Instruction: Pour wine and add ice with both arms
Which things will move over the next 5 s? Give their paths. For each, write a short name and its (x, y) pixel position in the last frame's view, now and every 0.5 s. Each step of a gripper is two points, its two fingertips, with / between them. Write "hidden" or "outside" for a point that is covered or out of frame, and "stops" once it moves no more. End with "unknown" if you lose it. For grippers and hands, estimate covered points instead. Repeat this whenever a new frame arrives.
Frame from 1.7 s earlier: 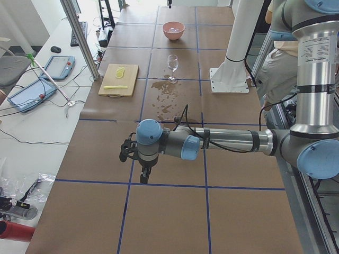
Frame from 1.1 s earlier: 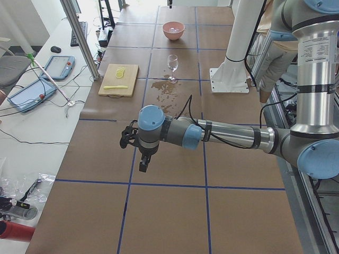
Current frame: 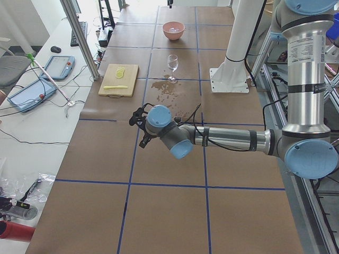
robot's left gripper: (144, 144)/(154, 130) (158, 128)/(166, 116) (168, 125)/(178, 113) (172, 125)/(181, 114) (176, 126)/(184, 115) (176, 127)/(182, 116) (174, 128)/(180, 117) (174, 129)/(179, 118) (174, 129)/(179, 119) (175, 130)/(180, 120) (175, 131)/(180, 122)

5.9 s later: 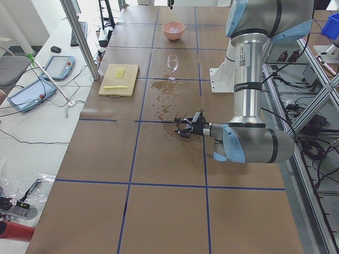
small steel jigger: (177, 124) (177, 124) (177, 124) (177, 124) (177, 124) (175, 120) (174, 114) (172, 94) (170, 73) (170, 65) (170, 60)
robot's left gripper: (175, 131)/(180, 121) (174, 131)/(179, 122) (174, 131)/(179, 122) (173, 129)/(177, 123) (173, 129)/(176, 122) (173, 125)/(174, 123) (169, 115)/(171, 113) (167, 93)/(169, 92) (166, 74)/(167, 73) (166, 67)/(167, 66) (166, 63)/(168, 63)

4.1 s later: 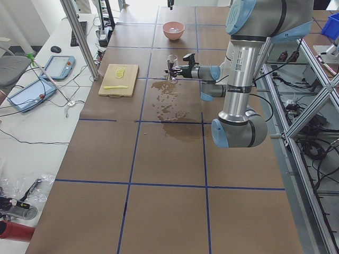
small steel jigger: (169, 70) (170, 64) (170, 60) (170, 58) (169, 56) (168, 55) (168, 54) (167, 51) (166, 75) (166, 95) (168, 105)
robot's left gripper: (166, 72)/(167, 71) (166, 66)/(168, 66) (166, 63)/(168, 63) (166, 60)/(167, 62) (165, 57)/(167, 60) (164, 57)/(166, 60) (163, 57)/(165, 60) (162, 54)/(163, 56) (161, 70)/(162, 72) (162, 102)/(164, 102) (164, 121)/(165, 121)

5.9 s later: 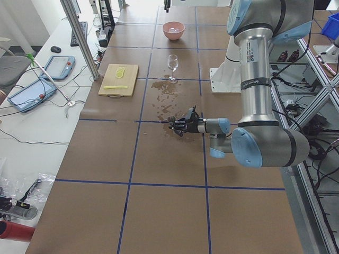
robot's left gripper: (169, 127)/(170, 125) (168, 125)/(169, 122) (168, 126)/(169, 123) (168, 127)/(169, 125) (169, 127)/(170, 125) (169, 128)/(170, 125) (169, 129)/(171, 124) (171, 131)/(176, 121) (178, 136)/(186, 127) (181, 144)/(192, 137) (167, 156)/(178, 146)

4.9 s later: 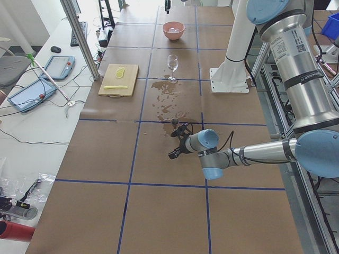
clear ice cube: (173, 30) (173, 30) (173, 30) (173, 30) (173, 30) (173, 30) (173, 30) (172, 33) (170, 35) (171, 41) (173, 48)
robot's left gripper: (170, 155)/(181, 146) (152, 160)/(163, 149) (141, 153)/(149, 138) (137, 156)/(143, 140) stops
robot's right gripper: (168, 16)/(167, 13) (169, 21)/(168, 18) (170, 27)/(170, 24) (172, 31)/(172, 27) (174, 31)/(174, 28) (174, 33)/(175, 30) (174, 32)/(174, 31) (172, 28)/(171, 27) (169, 32)/(169, 32) (173, 51)/(174, 50) (176, 58)/(177, 57)

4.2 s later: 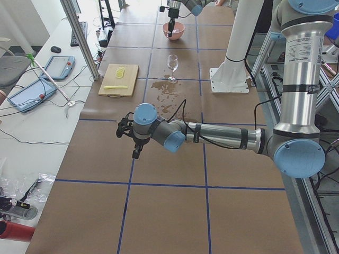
clear ice cube: (169, 36) (172, 44) (174, 51) (176, 57) (174, 61) (173, 64) stops
robot's left gripper: (137, 156)/(143, 140) (136, 156)/(142, 140) (136, 156)/(142, 140) (136, 156)/(143, 140) (136, 156)/(143, 140) (136, 157)/(143, 141) (136, 157)/(143, 141) (136, 155)/(142, 140) (135, 152)/(142, 137) (138, 153)/(147, 139) (149, 162)/(159, 147)
robot's right gripper: (170, 39)/(170, 39) (176, 56)/(176, 55) (176, 58)/(177, 57) (176, 58)/(177, 57) (175, 58)/(177, 56) (171, 53)/(174, 50) (167, 39)/(169, 36) (162, 20)/(164, 16) (161, 10)/(161, 6) stops

